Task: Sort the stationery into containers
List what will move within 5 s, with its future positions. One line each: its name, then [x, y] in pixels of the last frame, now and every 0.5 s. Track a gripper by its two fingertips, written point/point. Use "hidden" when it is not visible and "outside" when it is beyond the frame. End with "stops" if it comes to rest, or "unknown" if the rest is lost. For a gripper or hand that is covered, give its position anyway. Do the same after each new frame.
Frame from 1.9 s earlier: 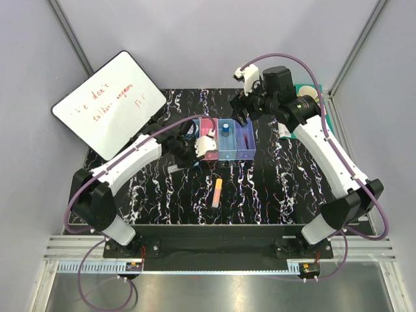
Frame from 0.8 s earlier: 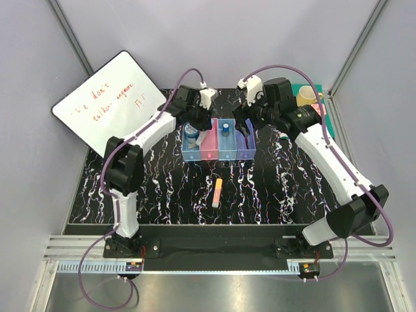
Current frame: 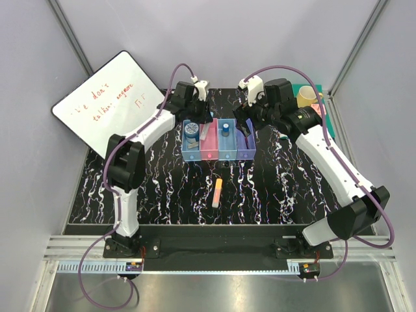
blue-capped highlighter: [207, 127] [209, 136] [213, 140] stops
orange highlighter: [217, 193] [217, 193] [217, 193] [217, 193] [217, 193] [217, 193] [217, 194] [218, 194] [219, 194] [219, 194] [218, 184]
robot's left gripper: [208, 119]/[211, 120] [210, 133]/[213, 133] [203, 128]/[219, 132] [187, 113]/[203, 127] [181, 155]/[189, 178] [182, 151]/[189, 174] [181, 145]/[188, 168] [181, 143]/[188, 166] [177, 138]/[185, 161] [175, 135]/[184, 158] [169, 135]/[180, 157]
robot's right gripper: [237, 126]/[254, 113] [237, 126]/[254, 113] [238, 157]/[254, 151] [226, 172]/[242, 166] [219, 191]/[232, 181] [213, 192]/[225, 181] [210, 191]/[223, 179] [215, 196]/[226, 185] [213, 198]/[224, 187] [217, 191]/[218, 190] [218, 182]/[218, 182]

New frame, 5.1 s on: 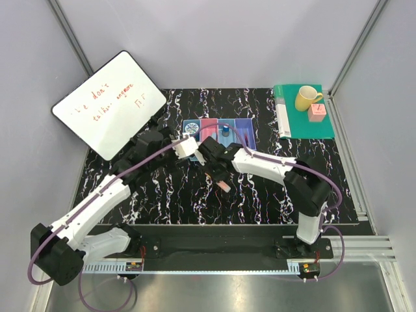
orange highlighter: [218, 182] [220, 139] [214, 131] [207, 133] [207, 137] [207, 140] stops
robot's left gripper: [168, 135]/[179, 157] [154, 125]/[174, 141] [157, 123]/[177, 138] [157, 122]/[177, 138] [157, 121]/[177, 136] [150, 122]/[171, 138] [145, 128]/[166, 142] [137, 123]/[160, 138] stops
robot's right gripper: [216, 178]/[217, 178] [220, 137]/[220, 137] [208, 114]/[209, 114] [209, 134]/[209, 134] [201, 135]/[217, 129] [205, 121]/[224, 111] [192, 119]/[198, 114] [188, 135]/[188, 135] [197, 139]/[197, 139] [198, 140]/[198, 140] [202, 116]/[218, 102]

